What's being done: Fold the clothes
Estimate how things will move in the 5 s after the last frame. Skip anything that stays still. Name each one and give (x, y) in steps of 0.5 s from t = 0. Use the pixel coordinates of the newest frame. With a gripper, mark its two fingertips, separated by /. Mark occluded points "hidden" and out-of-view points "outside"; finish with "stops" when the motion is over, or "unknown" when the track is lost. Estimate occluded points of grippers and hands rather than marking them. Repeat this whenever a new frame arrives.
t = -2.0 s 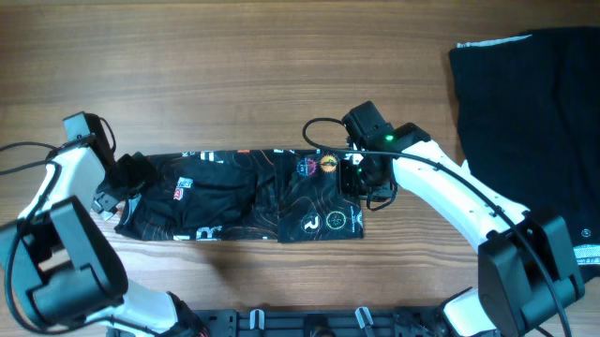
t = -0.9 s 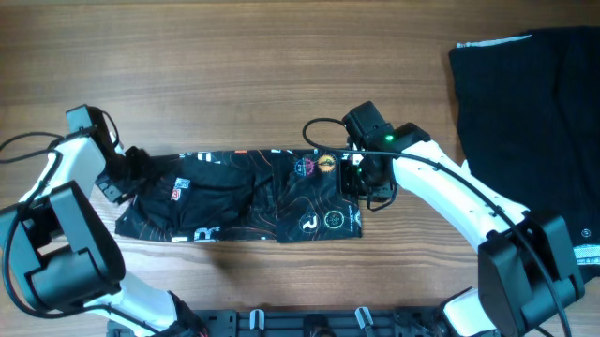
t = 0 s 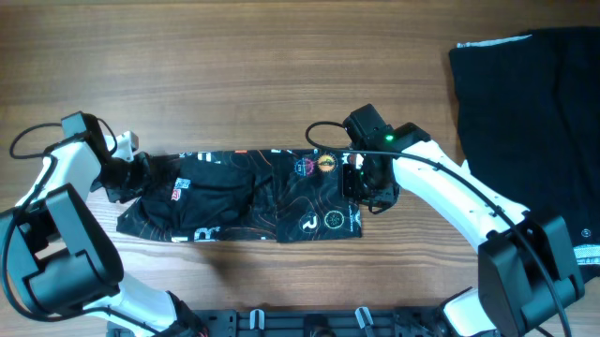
black printed jersey: (240, 196) (240, 198) (245, 195) (263, 195) (273, 195) (274, 196) (274, 196) (279, 197) stops
robot's left gripper: (151, 191)/(169, 183) (151, 194)/(151, 194) (186, 181)/(186, 181) (263, 182)/(264, 182) (289, 176)/(298, 173) (217, 151)/(237, 140) (217, 183)/(243, 173) stops
robot's right gripper: (339, 199)/(363, 202) (346, 195)/(370, 199) (372, 181)/(396, 186) (372, 181)/(396, 186) (372, 181)/(396, 186) (314, 180)/(335, 176) (286, 181)/(292, 178) (344, 207)/(351, 205) (292, 184)/(304, 180) (322, 208)/(332, 206) (308, 197)/(321, 193)

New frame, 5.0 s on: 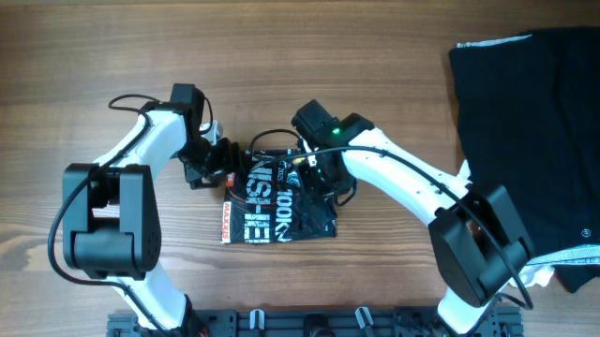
black printed jersey: (279, 197) (290, 196) (286, 196) (285, 196) (287, 195) (166, 150) (111, 129) (111, 129) (111, 129) (86, 132) (85, 133)
robot's left gripper: (218, 184)/(246, 173) (218, 184)/(246, 173) (218, 184)/(246, 173) (217, 184)/(247, 173) (227, 171)/(247, 165) (133, 110)/(133, 109) (81, 166)/(95, 128) (203, 125)/(244, 121) (148, 129)/(185, 116) (123, 131)/(156, 112) (209, 151)/(249, 147)
robot's right gripper: (308, 197)/(321, 193) (348, 223)/(350, 222) (302, 175)/(319, 169) (342, 142)/(353, 142) (349, 169)/(359, 169) (350, 172)/(361, 171) (348, 170)/(361, 170) (356, 152)/(388, 161) (359, 159)/(391, 167) (359, 158)/(391, 167) (359, 167)/(392, 176)

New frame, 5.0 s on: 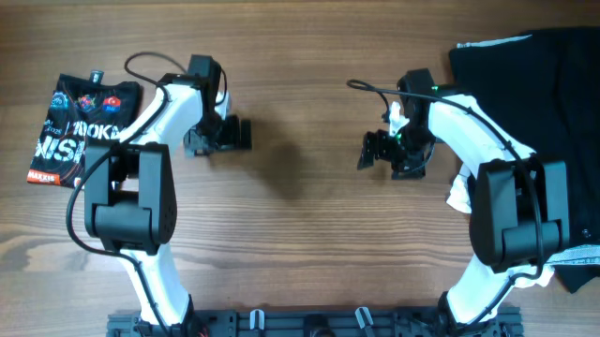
robot's left gripper: (209, 151)/(249, 147) (214, 204)/(257, 196) (170, 190)/(220, 183) (167, 189)/(217, 182) (167, 190)/(217, 182) (167, 190)/(217, 183) (167, 190)/(217, 183) (167, 190)/(217, 183) (167, 190)/(217, 183) (159, 196)/(210, 189) (151, 171)/(201, 171)
robot's right gripper: (359, 167)/(392, 176) (354, 192)/(389, 198) (379, 188)/(426, 196) (397, 179)/(448, 190) (415, 193)/(464, 208) (426, 158)/(478, 156) (407, 180)/(457, 169) stops

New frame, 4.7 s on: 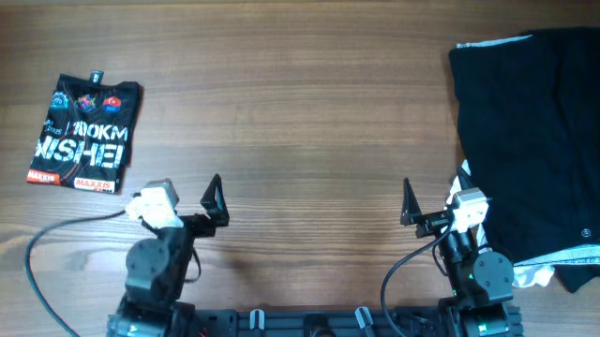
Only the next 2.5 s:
robot's left gripper: (169, 179)/(216, 175) (156, 179)/(205, 178) (170, 175)/(220, 183) stops

